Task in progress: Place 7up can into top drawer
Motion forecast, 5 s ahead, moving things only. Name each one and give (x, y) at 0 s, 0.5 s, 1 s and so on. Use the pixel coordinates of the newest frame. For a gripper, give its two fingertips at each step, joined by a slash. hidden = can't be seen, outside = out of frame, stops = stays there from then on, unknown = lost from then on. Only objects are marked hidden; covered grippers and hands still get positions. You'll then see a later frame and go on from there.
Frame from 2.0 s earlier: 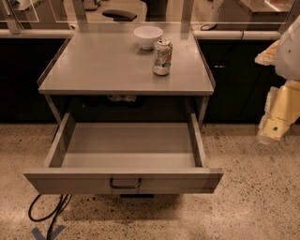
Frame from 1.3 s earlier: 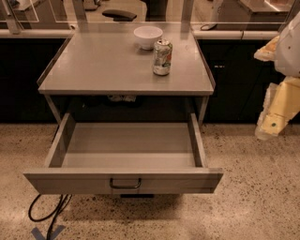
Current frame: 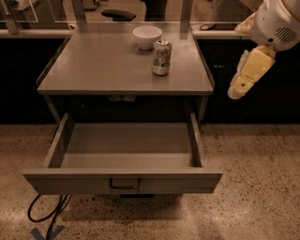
robot gripper: (233, 96)/(236, 30) (233, 92)/(233, 30) (217, 76)/(217, 22) (202, 58)/(205, 10) (195, 42)/(199, 0) (193, 41)/(198, 0) (190, 39)/(198, 0) (182, 47)/(192, 4) (180, 56)/(188, 17) (171, 61)/(180, 25) (163, 65)/(172, 32)

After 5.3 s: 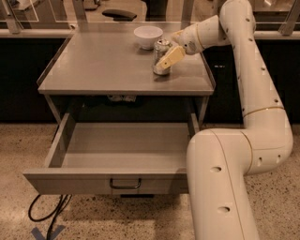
silver 7up can: (162, 57) (162, 56) (162, 56) (162, 57) (170, 62) (196, 55) (216, 46) (215, 49) (217, 65) (217, 84) (211, 98)
robot gripper: (157, 68)/(166, 37) (157, 64)/(163, 42) (156, 60)/(160, 48) (156, 62)/(160, 49) (165, 67)/(168, 54) (191, 61)/(194, 47) (210, 53)/(213, 37) (209, 57)/(212, 41) (211, 72)/(214, 57) (211, 91)/(214, 76) (205, 105)/(209, 90)

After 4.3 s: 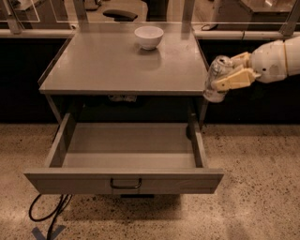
silver 7up can: (218, 79) (213, 93) (207, 108) (192, 120) (173, 134) (162, 141) (158, 140) (156, 136) (155, 134) (153, 131) (151, 131)
robot gripper: (212, 86)/(216, 71) (207, 100)/(211, 85) (202, 114)/(205, 100) (188, 126)/(191, 113) (169, 139)/(172, 126) (158, 146)/(160, 133) (153, 146)/(156, 132) (150, 141)/(154, 128) (148, 139)/(154, 127) (144, 134)/(154, 124) (142, 135)/(152, 125)

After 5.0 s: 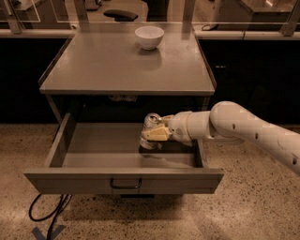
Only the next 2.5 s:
silver 7up can: (151, 131) (146, 138) (141, 146) (138, 150) stops
robot gripper: (142, 135)/(152, 125) (137, 142)/(147, 132) (133, 150)/(142, 139) (130, 154)/(139, 143) (130, 153)/(139, 143) (131, 152)/(140, 142)

